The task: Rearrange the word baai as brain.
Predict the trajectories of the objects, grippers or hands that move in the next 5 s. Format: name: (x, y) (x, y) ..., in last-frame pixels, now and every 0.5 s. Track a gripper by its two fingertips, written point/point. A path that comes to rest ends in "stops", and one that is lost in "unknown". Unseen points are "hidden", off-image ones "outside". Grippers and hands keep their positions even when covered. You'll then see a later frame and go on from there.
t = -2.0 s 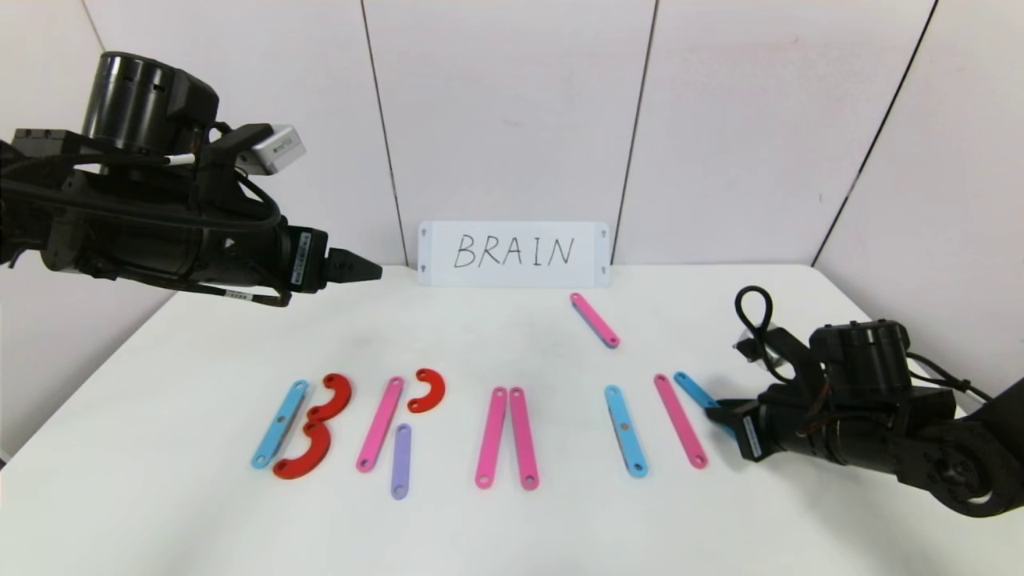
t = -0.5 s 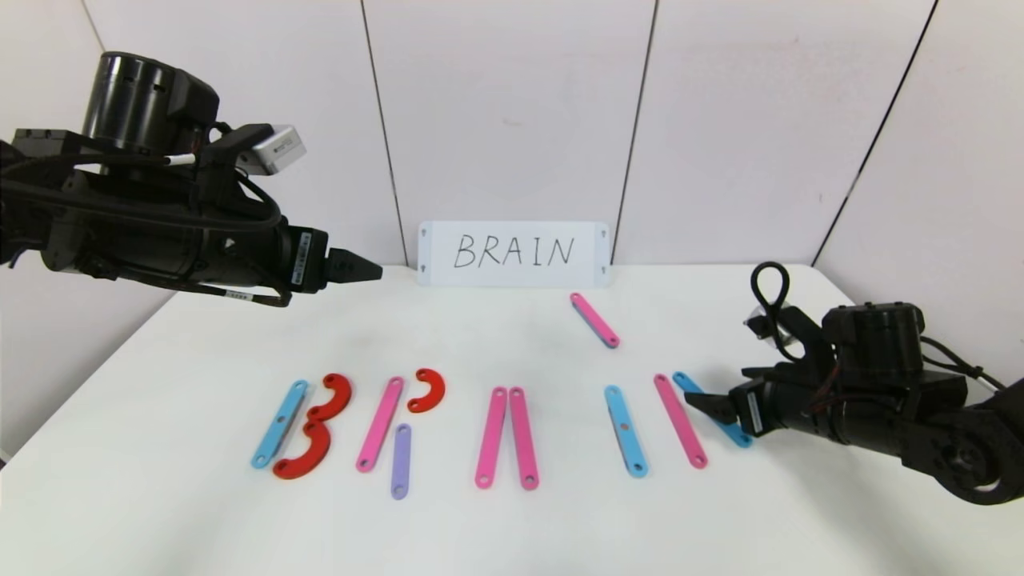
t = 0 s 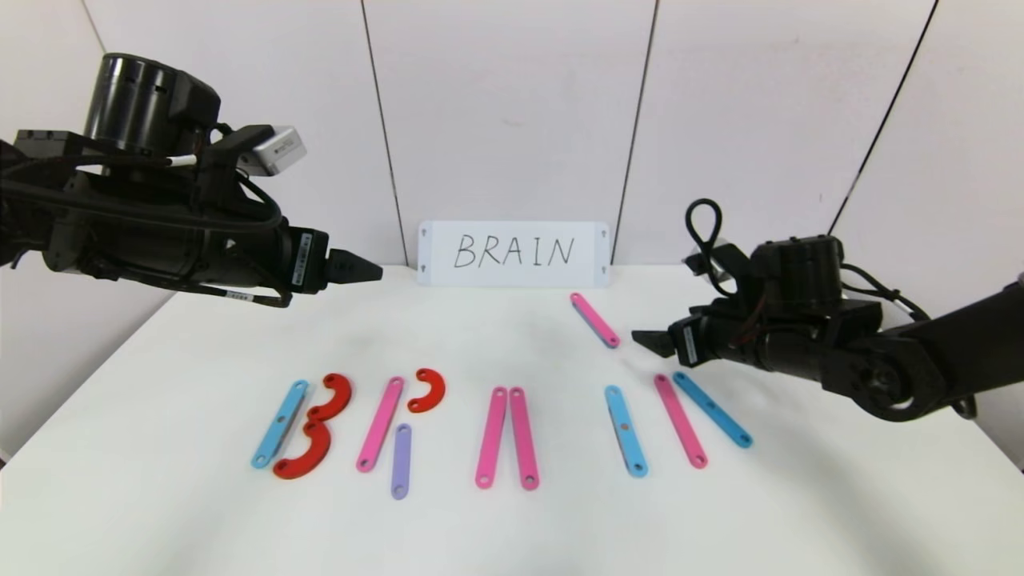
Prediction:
pink plastic strip: (594, 320) (594, 320) (594, 320) (595, 321) (611, 321) (651, 320) (686, 325) (708, 349) (729, 374) (745, 394) (745, 400)
robot's right gripper: (641, 343)/(693, 323) (589, 327)/(638, 308) (574, 334)/(621, 316) (583, 334)/(608, 324) (592, 329)/(599, 326) (622, 317)/(630, 315) (690, 340)/(700, 340) (731, 373)/(741, 374) (735, 392)/(745, 392) (738, 402)/(748, 402) (737, 409)/(747, 410)

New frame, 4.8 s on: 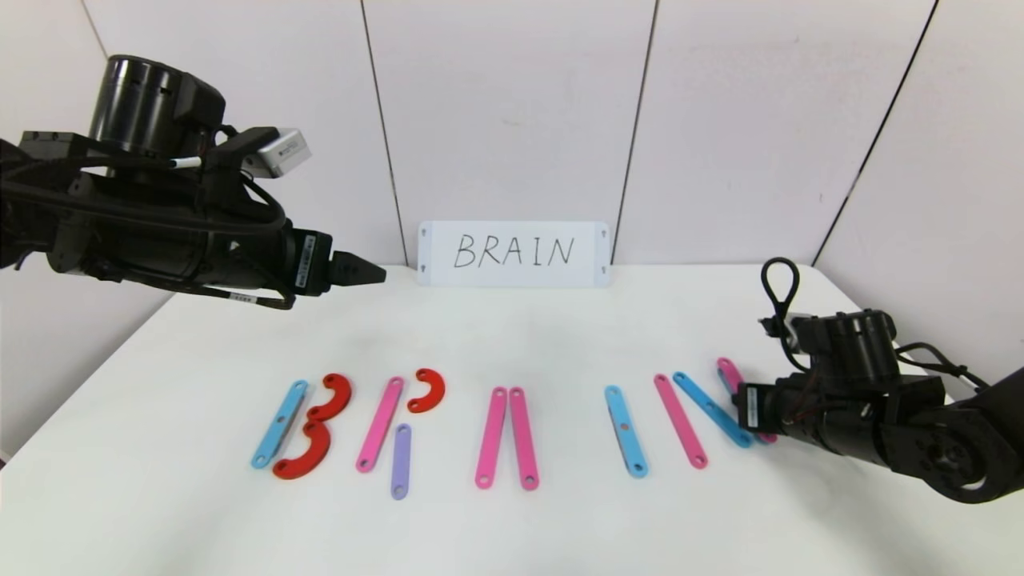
robot's left gripper: (308, 266)/(377, 277) (308, 266)/(377, 276) (307, 265)/(377, 276) (307, 265)/(377, 275) (296, 258)/(368, 269) (240, 274)/(318, 291) (178, 320)/(262, 345) (70, 389)/(163, 429) outside outside outside
robot's right gripper: (738, 408)/(749, 408) (737, 408)/(747, 408) (725, 407)/(761, 409) (712, 397)/(781, 402) (732, 362)/(805, 363) (787, 356)/(872, 353) (862, 376)/(958, 371) (930, 375)/outside outside outside outside

